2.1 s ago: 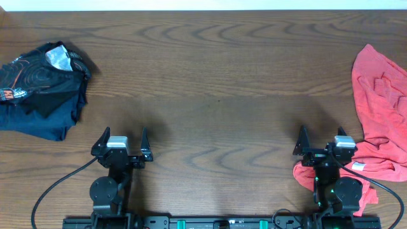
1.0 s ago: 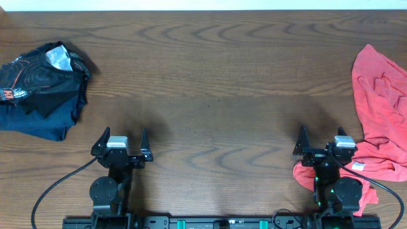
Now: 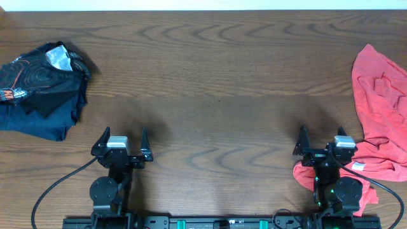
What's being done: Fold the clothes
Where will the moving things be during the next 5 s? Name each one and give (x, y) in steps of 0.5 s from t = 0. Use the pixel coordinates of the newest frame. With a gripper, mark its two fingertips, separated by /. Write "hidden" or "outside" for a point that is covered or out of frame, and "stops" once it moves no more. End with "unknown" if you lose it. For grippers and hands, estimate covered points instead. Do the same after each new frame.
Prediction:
red t-shirt: (376, 129) (376, 129) (376, 129) (376, 129) (362, 123) (346, 117) (329, 113) stops
robot's left gripper: (112, 129)/(145, 129) (116, 133)/(147, 131) (117, 139)/(149, 133) (121, 143)/(152, 137) (122, 143)/(153, 137) (120, 129)/(151, 123) (119, 122)/(151, 117) (141, 110)/(169, 107) (204, 122)/(229, 122) (231, 132)/(250, 134) (238, 117)/(238, 117)
robot's right gripper: (303, 126)/(337, 128) (304, 129)/(338, 133) (304, 132)/(338, 138) (300, 146)/(331, 157) (316, 163)/(316, 163) (291, 104)/(291, 104) (244, 104)/(268, 97) (290, 107)/(317, 113) (307, 120)/(336, 132) stops

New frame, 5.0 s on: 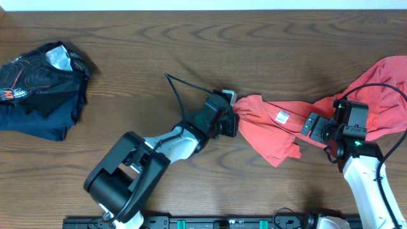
red t-shirt: (331, 111) (293, 86) (258, 71) (258, 71) (258, 71) (257, 72) (249, 79) (228, 98) (221, 102) stops
robot's left gripper: (238, 117)/(238, 117) (201, 14)/(204, 15) (152, 55)/(183, 63) (208, 73)/(234, 75) (233, 80)/(254, 81) (238, 87)/(247, 86) (210, 111)/(211, 111) (172, 122)/(173, 122) (151, 120)/(152, 120) stops
robot's right gripper: (307, 120)/(337, 132) (307, 120)/(336, 132) (307, 121)/(336, 133) (306, 122)/(336, 134) (306, 124)/(335, 135) (306, 124)/(335, 136) (306, 124)/(335, 136) (300, 124)/(327, 133) (306, 99)/(334, 108) (298, 105)/(322, 114) (321, 104)/(345, 122)

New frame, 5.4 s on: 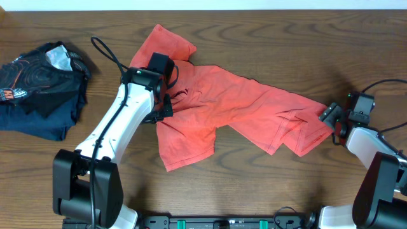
red t-shirt: (218, 103) (218, 103) (218, 103) (220, 101) (254, 86) (219, 107) stops
robot's left gripper: (152, 118)/(153, 117) (152, 118)/(153, 117) (152, 118)/(153, 117) (152, 104)/(153, 104) (112, 79)/(113, 78) (149, 124)/(149, 124) (171, 112)/(172, 112) (170, 118)/(173, 117) (163, 125)/(178, 123) (168, 125)/(182, 124) (173, 121)/(185, 121)
robot's right gripper: (330, 113)/(350, 128) (334, 112)/(349, 123) (340, 117)/(340, 117) (352, 95)/(352, 95) (383, 59)/(383, 59) (361, 93)/(361, 93) (360, 95)/(360, 95) stops

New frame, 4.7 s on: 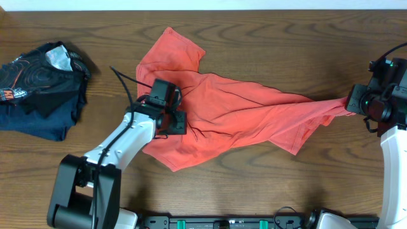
red t-shirt: (218, 107) (218, 107) (218, 107) (218, 107) (218, 108) (218, 108) (218, 107) (218, 107) (230, 100) (240, 100) (237, 108)
robot's left gripper: (173, 126)/(186, 126) (173, 120)/(184, 119) (179, 122)/(188, 122) (179, 122)/(182, 122) (178, 124)/(179, 124) (170, 127)/(171, 127) (166, 127)/(169, 127) (168, 131)/(169, 131) (162, 102)/(162, 102) (96, 77)/(97, 77) (81, 73)/(82, 73)
robot's right gripper: (359, 96)/(359, 96) (358, 96)/(358, 96) (358, 97)/(358, 97) (358, 97)/(358, 97) (358, 97)/(358, 97) (363, 100)/(363, 100) (365, 101)/(365, 101) (365, 101)/(365, 101) (367, 95)/(367, 95) outside outside

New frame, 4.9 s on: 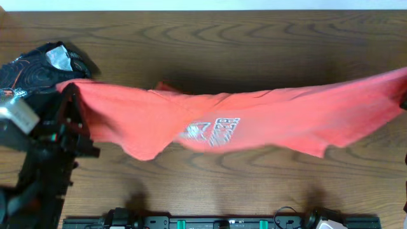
red t-shirt: (235, 116) (242, 79) (248, 41) (226, 17) (246, 76) (245, 95) (245, 99) (245, 94) (247, 87) (247, 84) (247, 83)
robot's left gripper: (74, 81)/(75, 81) (128, 38)/(128, 37) outside (144, 38)/(145, 37) (163, 139)/(164, 138) (163, 161)/(163, 161) (161, 166)/(162, 166) (160, 124)/(160, 124) (161, 107)/(161, 106) (161, 92)/(161, 92) (165, 91)/(165, 90)
robot's right gripper: outside (386, 46)/(386, 46) outside outside (357, 115)/(357, 115) (364, 142)/(364, 142) (352, 156)/(352, 156) (360, 123)/(360, 123) (359, 108)/(359, 108) (361, 100)/(361, 100) (356, 93)/(356, 93)

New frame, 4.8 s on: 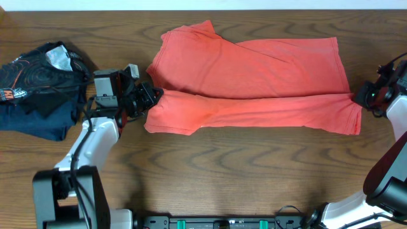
robot's left gripper: (162, 91)/(162, 91) (166, 92)/(167, 92) (161, 91)/(161, 90) (157, 88)/(163, 83) (172, 89)/(180, 83) (198, 108)/(209, 106) (201, 111)/(213, 113) (193, 113)/(205, 116) (200, 117)/(209, 121) (204, 114)/(205, 114) (208, 94)/(209, 94)
robot's right gripper: (360, 95)/(360, 95) (353, 92)/(353, 92) (353, 94)/(353, 94) (352, 89)/(357, 91) (347, 92)/(356, 96) (341, 115)/(341, 115) stops

